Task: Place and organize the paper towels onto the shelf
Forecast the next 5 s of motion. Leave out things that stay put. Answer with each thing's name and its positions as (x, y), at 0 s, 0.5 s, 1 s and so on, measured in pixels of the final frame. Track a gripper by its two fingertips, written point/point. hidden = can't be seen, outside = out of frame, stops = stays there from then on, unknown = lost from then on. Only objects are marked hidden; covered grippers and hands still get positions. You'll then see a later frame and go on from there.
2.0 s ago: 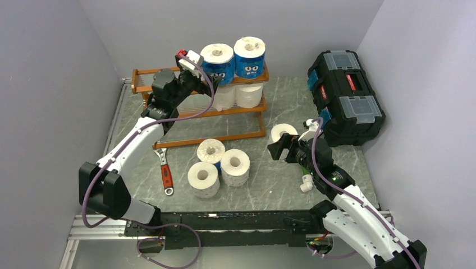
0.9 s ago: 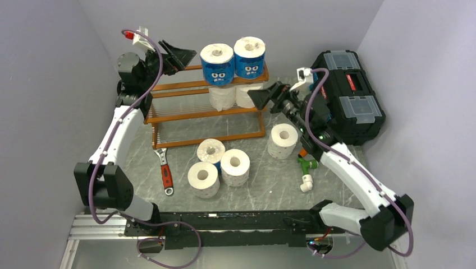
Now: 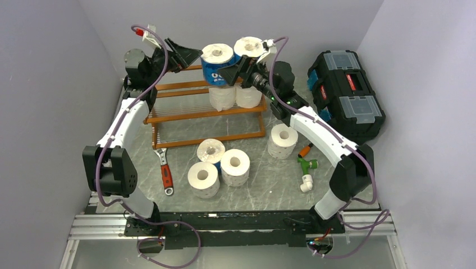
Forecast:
robot's left gripper: (193, 55)/(202, 51) (198, 53)/(206, 50) (203, 53)/(208, 51) (203, 49)/(208, 47) (203, 47)/(208, 46) (200, 51)/(207, 49) (192, 51)/(201, 48) (183, 59)/(191, 57) (193, 66)/(196, 65) (193, 67)/(194, 67) (200, 69)/(201, 69)
robot's right gripper: (218, 70)/(233, 70) (215, 69)/(231, 69) (215, 69)/(231, 68) (212, 71)/(229, 69) (211, 69)/(229, 67) (210, 69)/(229, 66) (212, 63)/(232, 59) (241, 77)/(260, 72) (255, 108)/(266, 105) (261, 114)/(271, 111) (263, 114)/(273, 112)

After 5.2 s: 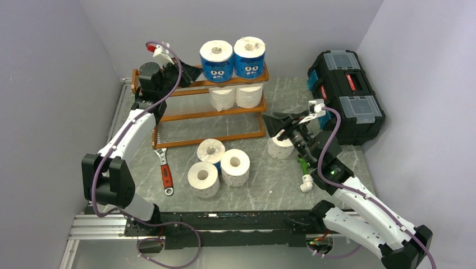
robot's left gripper: (201, 70)/(202, 69) (194, 70)/(196, 69) (152, 83)/(166, 78) (169, 141)/(186, 138) (182, 145)/(201, 142) (187, 142)/(207, 142) (194, 143)/(212, 145) (194, 145)/(211, 147) (195, 148)/(210, 149) (198, 150)/(210, 152) (200, 150)/(209, 152)
robot's right gripper: (263, 114)/(273, 112) (265, 115)/(276, 113) (261, 128)/(281, 125) (258, 142)/(278, 139) (259, 145)/(278, 143) (260, 144)/(279, 142) (261, 145)/(281, 143) stops

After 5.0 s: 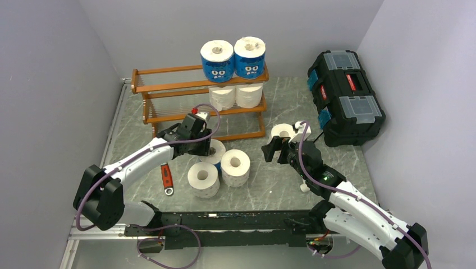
blue-wrapped paper towel roll: (212, 156) (213, 159) (214, 159) (213, 154) (211, 152) (207, 152) (204, 158) stops
robot's left gripper: (200, 151)/(210, 152) (201, 153)/(209, 154) (203, 153)/(212, 155) (201, 142)/(209, 146) (199, 140)/(207, 145) (190, 150)/(200, 148) (184, 164)/(201, 152) (177, 138)/(200, 141) (184, 141)/(200, 151) (188, 143)/(203, 153) (192, 149)/(199, 154)

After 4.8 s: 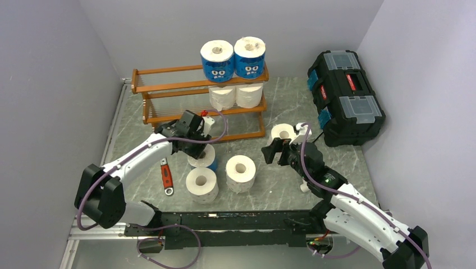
blue-wrapped paper towel roll: (203, 160) (204, 156) (198, 152) (197, 156) (197, 147) (205, 131) (223, 130) (224, 129) (225, 133) stops
robot's left gripper: (191, 149)/(200, 154) (192, 151)/(199, 153) (183, 155)/(189, 151) (183, 163)/(188, 157) (185, 155)/(190, 149) (188, 136)/(193, 131) (205, 134)/(207, 131) (211, 132)/(210, 130) (214, 134)/(212, 132) stops
robot's right gripper: (263, 148)/(282, 146) (262, 149)/(281, 147) (260, 152)/(279, 150) (259, 153)/(278, 151) (259, 153)/(278, 151) (252, 148)/(269, 144) (254, 139)/(261, 129) (255, 144)/(256, 131) (250, 150)/(250, 131) (243, 153)/(243, 134) (235, 147)/(238, 132)

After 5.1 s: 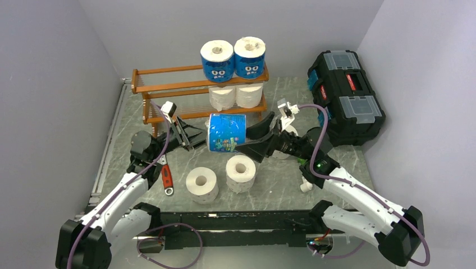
blue-wrapped paper towel roll: (227, 133) (226, 135) (236, 129) (246, 128) (238, 129) (234, 131) (232, 139) (226, 147) stops
robot's left gripper: (215, 135)/(214, 133) (214, 136)/(213, 133) (199, 131)/(202, 122) (178, 137)/(192, 123) (180, 139)/(197, 129) (170, 143)/(186, 130) (170, 147)/(186, 134) (172, 152)/(188, 138) (178, 153)/(195, 140) (201, 151)/(218, 141) (208, 147)/(224, 140)
robot's right gripper: (235, 146)/(237, 133) (234, 144)/(236, 136) (239, 139)/(243, 133) (240, 131)/(249, 128) (229, 132)/(238, 128) (224, 134)/(234, 132) (223, 139)/(233, 139) (218, 144)/(233, 145) (222, 138)/(242, 137) (252, 140)/(271, 140) (257, 139)/(276, 138)

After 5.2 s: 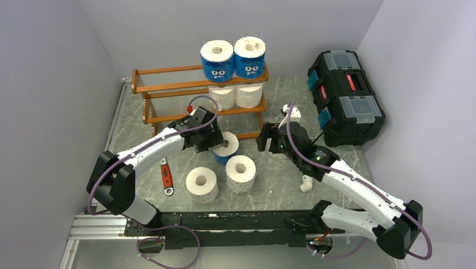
blue-wrapped paper towel roll: (225, 149) (225, 149) (218, 149) (200, 127) (183, 105) (180, 73) (180, 60) (182, 63) (184, 64) (183, 66) (181, 71)
robot's left gripper: (208, 148)/(223, 142) (214, 147)/(220, 145) (206, 144)/(213, 144) (195, 121)/(203, 122) (165, 99)/(175, 101) (160, 65)/(169, 66) (158, 57)/(167, 57) (164, 61)/(172, 59) (166, 61)/(174, 60) (166, 62)/(175, 60) (167, 57)/(174, 56)

